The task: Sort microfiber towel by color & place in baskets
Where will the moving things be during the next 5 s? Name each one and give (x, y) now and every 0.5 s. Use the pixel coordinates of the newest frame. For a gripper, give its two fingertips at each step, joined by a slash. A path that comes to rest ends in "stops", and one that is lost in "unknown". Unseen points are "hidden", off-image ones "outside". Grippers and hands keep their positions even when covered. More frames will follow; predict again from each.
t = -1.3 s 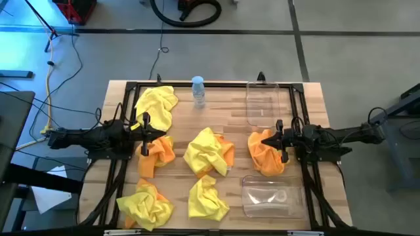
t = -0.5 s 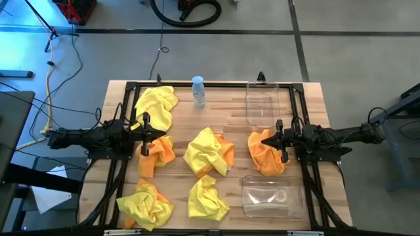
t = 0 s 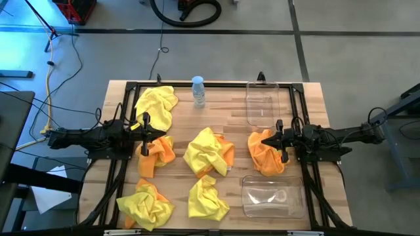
robot's right gripper: (262, 142)/(262, 142) (262, 142)/(262, 142) (262, 142)/(262, 142) (262, 142)/(262, 142) (262, 142)/(262, 142) (262, 142)/(262, 142) (262, 142)/(262, 142) (265, 131)/(265, 131) (268, 120)/(268, 120) (272, 138)/(272, 138) (268, 154)/(275, 152)

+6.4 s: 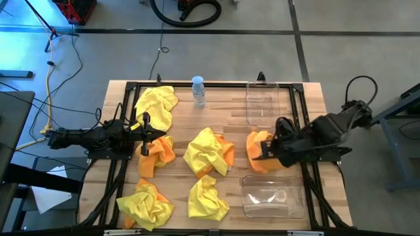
orange microfiber towel: (264, 153) (259, 180) (269, 206) (279, 204) (291, 198) (283, 197) (265, 198) (259, 198) stops
robot's right gripper: (269, 150)/(269, 150) (272, 193)/(272, 193) (303, 219)/(303, 219) (320, 197)/(320, 197) (325, 175)/(325, 175) (291, 180)/(291, 180) (265, 179)/(265, 179) (272, 205)/(272, 205) (260, 196)/(260, 196) (257, 198)/(262, 196) (261, 197)/(270, 194)

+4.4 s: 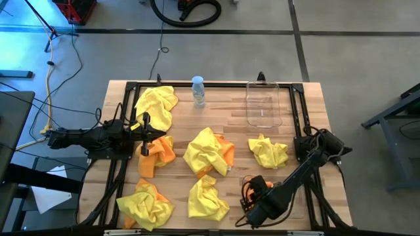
robot's left gripper: (166, 133)/(166, 133) (166, 133)/(166, 133) (166, 134)/(166, 134) (166, 134)/(166, 134) (166, 134)/(166, 134) (166, 132)/(166, 133) (166, 129)/(166, 135) (166, 125)/(167, 129) (173, 118)/(175, 122) (163, 107)/(167, 110) (161, 106)/(165, 107)
robot's right gripper: (257, 197)/(260, 195) (262, 196)/(271, 193) (258, 205)/(263, 203) (262, 203)/(266, 201) (268, 203)/(269, 203) (269, 176)/(269, 176) (269, 169)/(269, 169) (271, 169)/(271, 169) (267, 163)/(267, 163) (256, 156)/(256, 156) (254, 156)/(254, 156)

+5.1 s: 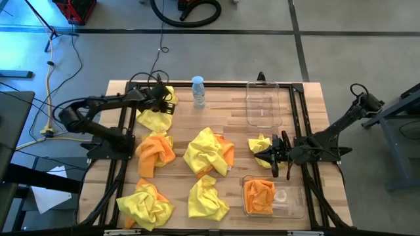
yellow microfiber towel: (154, 117) (158, 118) (197, 115) (222, 121) (236, 123) (239, 120) (243, 118) (251, 109) (264, 93) (263, 106) (261, 109)
robot's left gripper: (160, 107)/(164, 108) (166, 110)/(166, 110) (187, 108)/(187, 108) (221, 112)/(221, 112) (235, 112)/(235, 112) (236, 110)/(236, 111) (228, 109)/(229, 114) (197, 115)/(198, 120) (178, 120)/(178, 125) (176, 120)/(176, 125) (175, 124)/(176, 128)
robot's right gripper: (254, 156)/(254, 156) (254, 154)/(254, 154) (250, 141)/(252, 138) (240, 128)/(244, 118) (232, 121)/(236, 112) (233, 115)/(234, 114) (240, 113)/(240, 113) (253, 101)/(253, 101) (269, 88)/(269, 88) (262, 100)/(263, 100) (256, 99)/(263, 97)

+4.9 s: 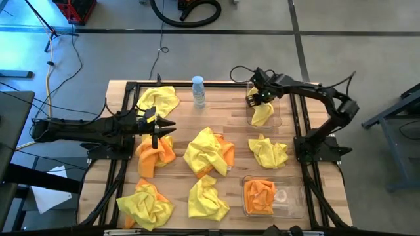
robot's right gripper: (256, 101)/(261, 100) (256, 94)/(260, 93) (257, 103)/(258, 103) (261, 100)/(261, 100) (263, 106)/(264, 106) (278, 105)/(278, 104) (281, 103)/(281, 103) (277, 106)/(277, 106) (268, 128)/(269, 127) (231, 138)/(232, 136) (209, 143)/(211, 136)

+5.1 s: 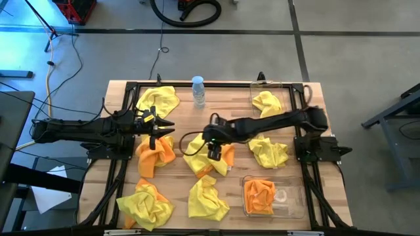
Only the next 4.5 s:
yellow microfiber towel: (205, 153) (205, 154) (214, 149) (229, 136) (247, 120) (264, 105) (269, 103) (266, 108) stops
robot's right gripper: (208, 145)/(209, 137) (207, 153)/(207, 149) (216, 137)/(216, 137) (259, 105)/(259, 105) (287, 77)/(287, 77) (286, 70)/(286, 70) (266, 90)/(266, 90) (262, 99)/(262, 99) (266, 105)/(266, 105) (265, 101)/(267, 100)

